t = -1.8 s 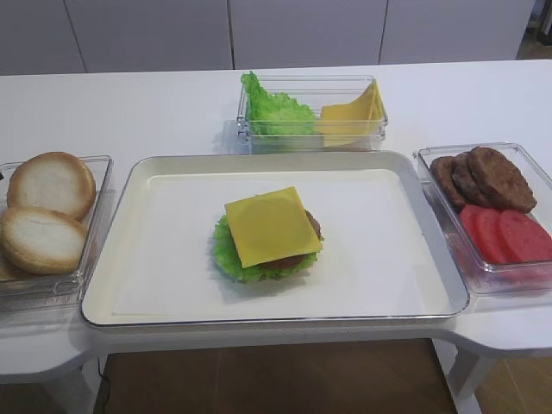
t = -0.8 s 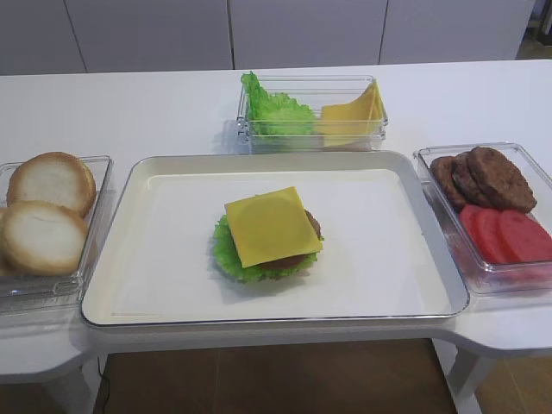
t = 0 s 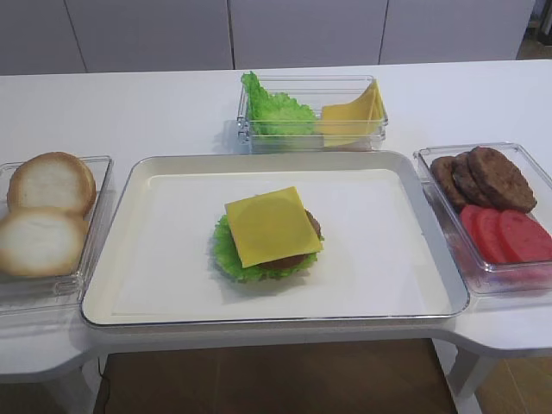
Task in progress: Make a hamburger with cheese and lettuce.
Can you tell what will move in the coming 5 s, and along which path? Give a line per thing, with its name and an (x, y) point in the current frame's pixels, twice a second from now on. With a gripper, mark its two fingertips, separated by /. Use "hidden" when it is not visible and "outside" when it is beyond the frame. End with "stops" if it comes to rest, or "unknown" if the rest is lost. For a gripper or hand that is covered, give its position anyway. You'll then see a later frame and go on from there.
sesame top bun: hidden (21, 154) (116, 166) hidden hidden hidden hidden hidden hidden hidden hidden
robot's left gripper: outside outside (57, 139)/(74, 152) (194, 128)/(207, 145) (239, 146)/(248, 163) (261, 142)/(267, 159) (270, 157)/(275, 173) (270, 146)/(275, 163) (261, 150)/(266, 166) (258, 156)/(264, 171) (258, 155)/(265, 172)

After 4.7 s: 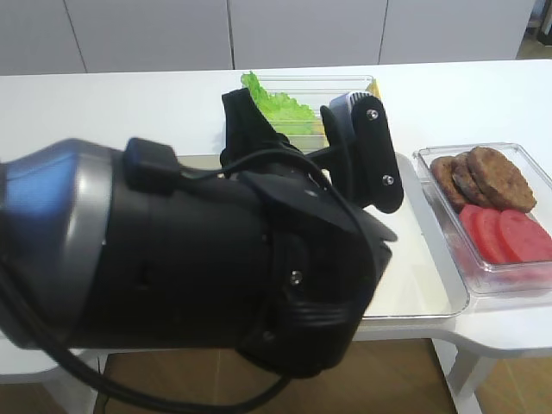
robot's left gripper: (258, 156)/(264, 171) (258, 155)/(265, 172) (258, 156)/(264, 173) (255, 156)/(264, 179) (264, 162)/(273, 185) (264, 157)/(273, 180) (248, 155)/(258, 178) (246, 159)/(256, 182) (243, 157)/(257, 187) (241, 160)/(256, 192) (250, 167)/(265, 200)

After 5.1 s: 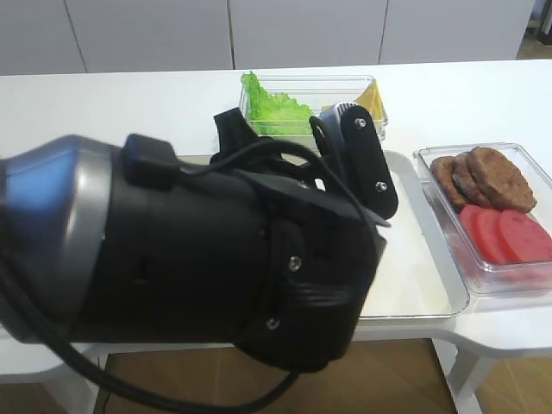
robot's left gripper: (249, 167)/(265, 201) (260, 172)/(277, 211) (260, 182)/(279, 224) (262, 191)/(283, 233) (264, 197)/(288, 244) (264, 200)/(289, 247) (263, 202)/(290, 250) (259, 212)/(287, 262) (256, 210)/(284, 259) (242, 201)/(275, 261) (243, 198)/(277, 258)

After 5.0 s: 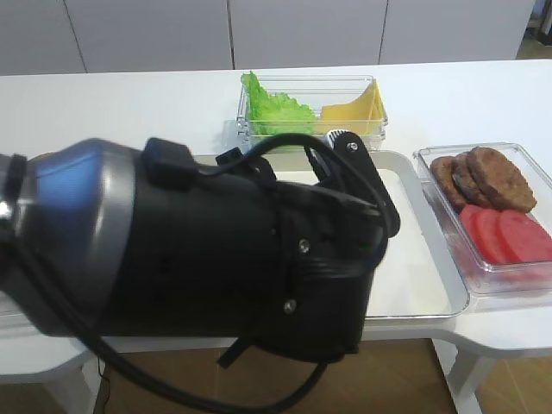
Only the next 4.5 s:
robot's left gripper: (243, 198)/(277, 258) (260, 195)/(296, 256) (308, 122)/(352, 182) (217, 114)/(268, 156) (55, 55)/(117, 72) outside outside outside outside outside

